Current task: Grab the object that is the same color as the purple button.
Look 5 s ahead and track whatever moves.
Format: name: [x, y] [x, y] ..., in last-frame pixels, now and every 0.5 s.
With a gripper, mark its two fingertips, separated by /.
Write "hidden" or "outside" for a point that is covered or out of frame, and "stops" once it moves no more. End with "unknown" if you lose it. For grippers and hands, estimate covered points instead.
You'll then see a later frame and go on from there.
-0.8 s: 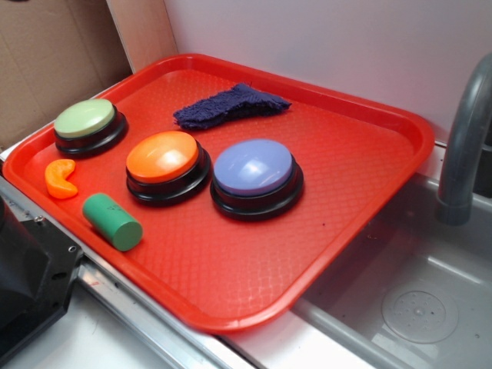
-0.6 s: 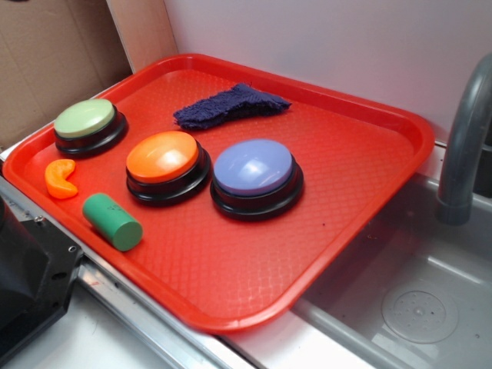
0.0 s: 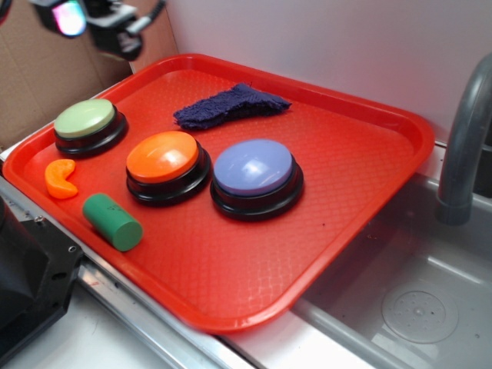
black robot gripper: [69, 35]/[125, 58] [155, 68]/[199, 87] [205, 94]/[241, 113] [201, 108]/[237, 129] [199, 112]/[230, 131] [173, 71]/[199, 84] [136, 6]/[158, 13] [169, 67]/[204, 85] [189, 102]/[224, 125] [196, 111]/[227, 132] [199, 115]/[224, 131]

